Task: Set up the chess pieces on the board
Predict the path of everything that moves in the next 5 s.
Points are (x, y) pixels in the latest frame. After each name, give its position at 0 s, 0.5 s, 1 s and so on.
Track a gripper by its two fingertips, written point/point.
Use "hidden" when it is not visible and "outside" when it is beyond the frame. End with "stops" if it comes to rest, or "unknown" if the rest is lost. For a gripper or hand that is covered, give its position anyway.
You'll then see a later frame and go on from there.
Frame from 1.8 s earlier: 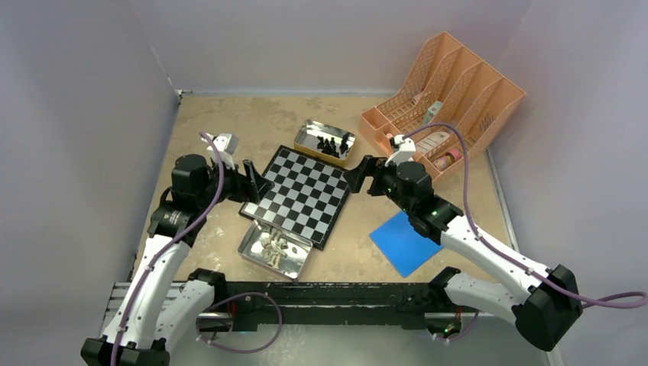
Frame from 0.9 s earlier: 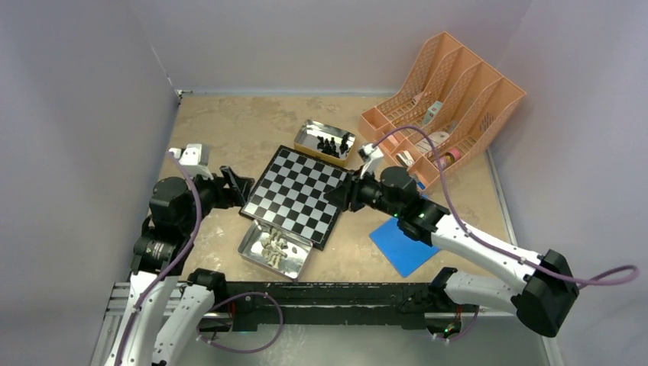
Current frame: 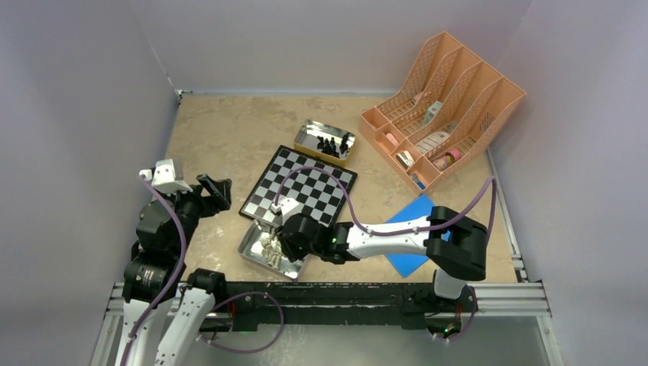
robot's right gripper: (283, 250)/(289, 245) (284, 247)/(291, 243) (288, 248)/(293, 244) (290, 249)/(294, 246) (289, 245)/(290, 244) (292, 228)/(293, 227) (324, 177)/(325, 176) (334, 169)/(335, 169) stops

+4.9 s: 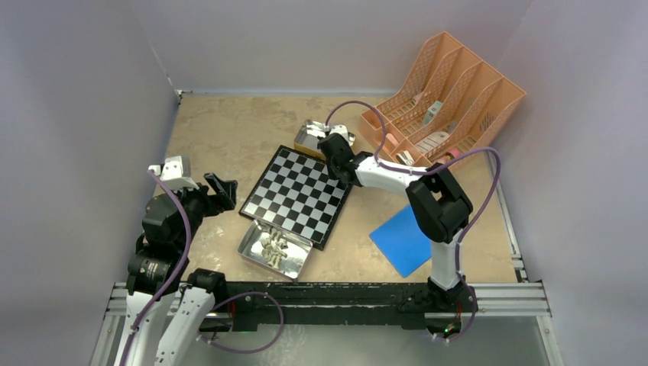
robot's left gripper: (208, 185)/(235, 181) (208, 185)/(235, 181) (208, 185)/(235, 181) (208, 185)/(235, 181) (202, 186)/(229, 181) (196, 187)/(223, 181) (195, 187)/(222, 181) (195, 187)/(222, 181) (195, 187)/(222, 181) (195, 187)/(222, 181) (201, 186)/(227, 181)
robot's right gripper: (336, 170)/(338, 170) (336, 172)/(339, 171) (335, 163)/(340, 162) (310, 180)/(314, 178) (273, 223)/(276, 220) (261, 250)/(263, 247) (261, 250)/(265, 247) (260, 248)/(263, 245) (263, 250)/(265, 249) (264, 248)/(265, 247) (265, 234)/(266, 234)

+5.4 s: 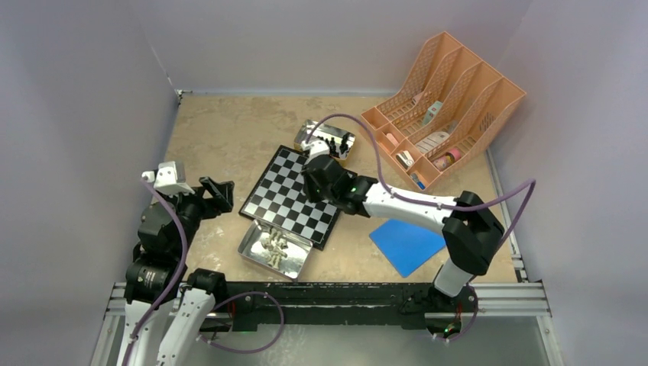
robot's right gripper: (304, 189)/(306, 189) (337, 170)/(338, 169) (345, 179)/(346, 179) (343, 180)/(344, 180) (339, 187)/(340, 187) (339, 189)/(340, 188) (337, 189)/(340, 189) (336, 190)/(343, 189) (330, 184)/(336, 183) (288, 217)/(293, 214) (268, 246)/(273, 241)

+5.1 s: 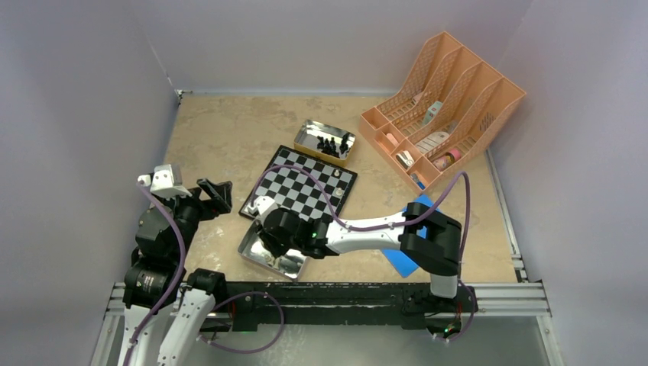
robot's left gripper: (201, 186)/(229, 182) (200, 186)/(228, 181) (200, 186)/(228, 181) (202, 186)/(230, 181) (226, 185)/(252, 185) (236, 188)/(260, 190) stops
robot's right gripper: (266, 245)/(271, 240) (267, 246)/(271, 242) (267, 243)/(267, 242) (268, 233)/(268, 233) (311, 182)/(311, 182) (345, 171)/(345, 171) (346, 174)/(346, 174) (344, 178)/(344, 178) (342, 179)/(343, 178) (343, 180)/(347, 180) (339, 170)/(344, 169)

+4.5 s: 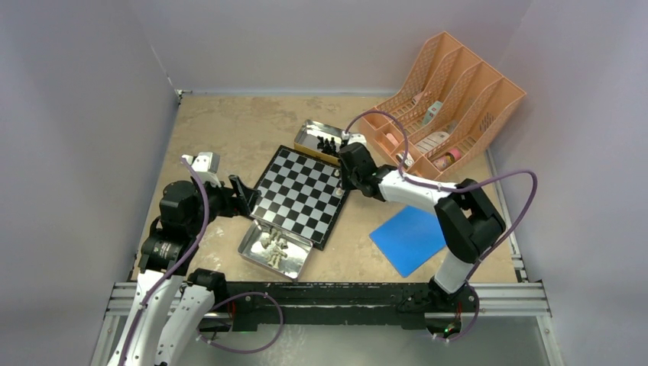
white chess piece: (281, 254) (281, 254) (281, 254) hidden hidden hidden hidden hidden hidden (304, 207) (303, 211)
robot's left gripper: (235, 189)/(259, 191) (239, 190)/(263, 193) (235, 189)/(259, 191) (220, 190)/(246, 189) (215, 191)/(241, 189) (217, 191)/(243, 189) (226, 191)/(249, 191) (258, 190)/(275, 203) (283, 197)/(288, 216) (304, 210)/(303, 230) (305, 208)/(303, 227)
robot's right gripper: (343, 180)/(347, 179) (339, 170)/(343, 169) (292, 205)/(296, 202) (277, 244)/(281, 241) (280, 254)/(284, 250) (281, 250)/(283, 248) (279, 246)/(280, 245) (294, 212)/(295, 211) (310, 203)/(311, 202) (308, 211)/(309, 210) (308, 216)/(309, 215)

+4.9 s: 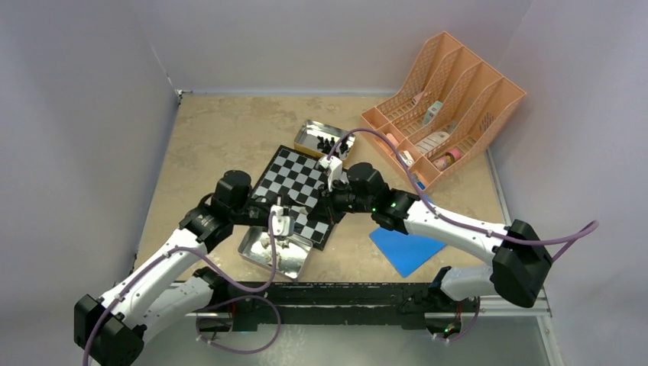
white chess piece: (303, 210) (304, 213) (304, 213) (304, 213) (305, 213) (312, 205) (312, 197) (312, 195) (319, 191) (325, 195) hidden
robot's left gripper: (304, 208)/(302, 227) (307, 212)/(305, 225) (307, 212)/(305, 224) (306, 213)/(304, 224) (306, 211)/(306, 217) (309, 200)/(311, 206) (310, 195)/(312, 200) (311, 194)/(313, 199) (306, 189)/(315, 208) (285, 181)/(303, 207) (265, 179)/(289, 201)
robot's right gripper: (308, 215)/(309, 215) (308, 217)/(309, 217) (309, 219)/(310, 218) (309, 220)/(310, 219) (308, 216)/(311, 213) (319, 196)/(326, 191) (318, 198)/(322, 195) (317, 196)/(318, 195) (323, 192)/(325, 191) (330, 194)/(331, 193) (330, 201)/(332, 200)

